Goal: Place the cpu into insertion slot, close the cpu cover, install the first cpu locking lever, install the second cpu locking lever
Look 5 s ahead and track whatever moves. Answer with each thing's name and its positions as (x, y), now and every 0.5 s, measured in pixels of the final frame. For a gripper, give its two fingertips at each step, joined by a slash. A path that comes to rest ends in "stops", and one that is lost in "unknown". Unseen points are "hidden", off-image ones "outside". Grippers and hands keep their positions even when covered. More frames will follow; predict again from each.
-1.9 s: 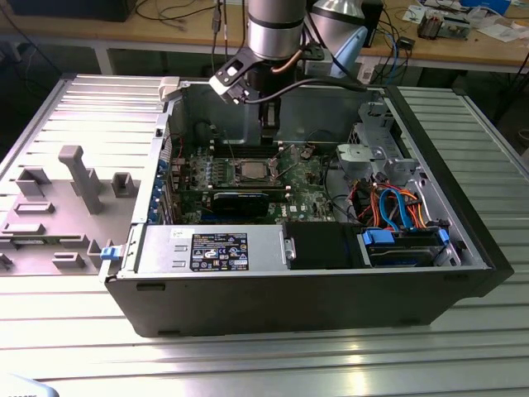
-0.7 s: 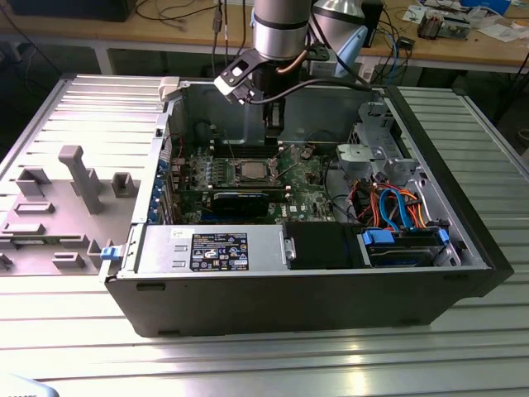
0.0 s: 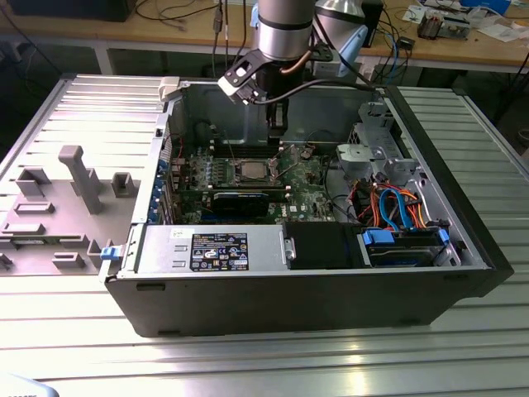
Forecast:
gripper: (273, 146)/(273, 145) (275, 146)/(275, 145) (277, 146)/(277, 146) (279, 146)/(279, 146) (280, 146)/(280, 146) (282, 146)/(282, 146) (284, 147)/(284, 146) (285, 147)/(285, 147) (288, 147)/(288, 147) (291, 147)/(291, 147) (294, 148)/(294, 147)

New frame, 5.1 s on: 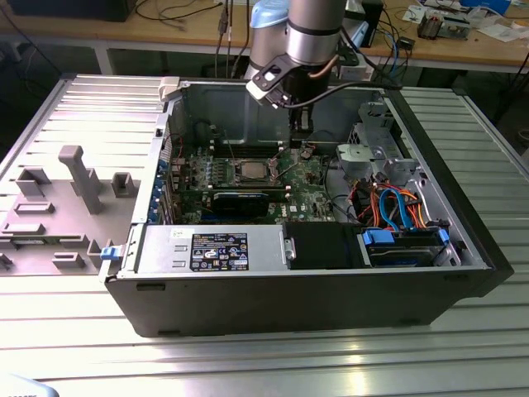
gripper: (294, 148)/(294, 147) (297, 148)/(296, 148) (299, 148)/(299, 148) (307, 150)/(307, 150) (306, 154)/(306, 154) (305, 154)/(305, 154) (303, 154)/(303, 154) (301, 154)/(301, 154) (296, 154)/(296, 154) (292, 154)/(292, 154) (288, 154)/(288, 154)

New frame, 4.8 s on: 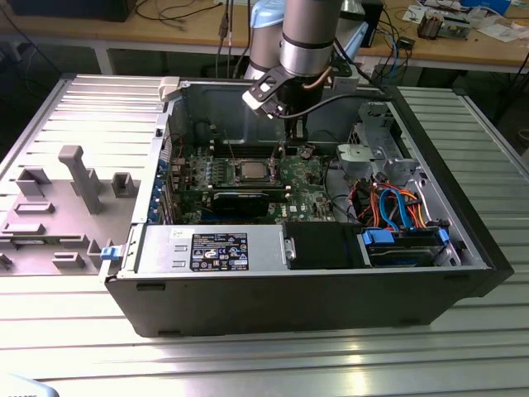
metal CPU socket cover: (277, 158) (273, 157) (265, 162) (255, 168) stops
gripper: (290, 154)/(290, 154) (286, 154)/(285, 154) (280, 154)/(280, 154) (277, 154)/(277, 154) (274, 154)/(274, 154) (271, 154)/(271, 154) (268, 154)/(268, 154) (265, 155)/(265, 154) (263, 155)/(263, 154) (260, 155)/(260, 155) (255, 155)/(255, 155)

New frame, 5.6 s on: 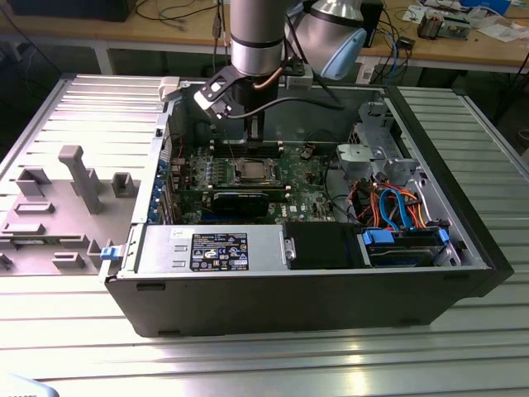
gripper: (252, 155)/(252, 155) (249, 155)/(249, 155) (247, 156)/(247, 156) (244, 156)/(244, 156) (241, 157)/(241, 157) (240, 159)/(240, 158) (245, 161)/(245, 161) (244, 163)/(244, 163) (244, 165)/(244, 165) stops

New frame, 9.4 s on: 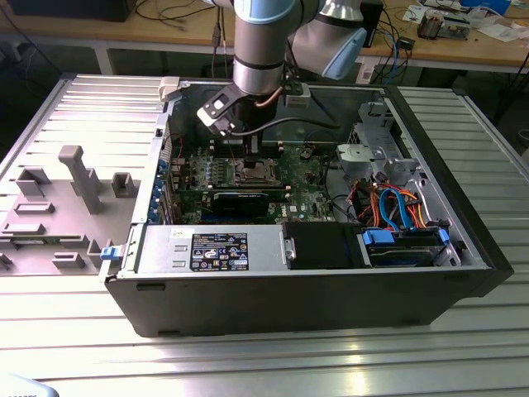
gripper: (249, 167)/(249, 167) (250, 167)/(250, 167) (251, 167)/(251, 167) (251, 167)/(251, 166) (252, 165)/(252, 165) (252, 165)/(252, 164) (252, 164)/(252, 164) (252, 162)/(252, 162) (252, 161)/(252, 160) stops

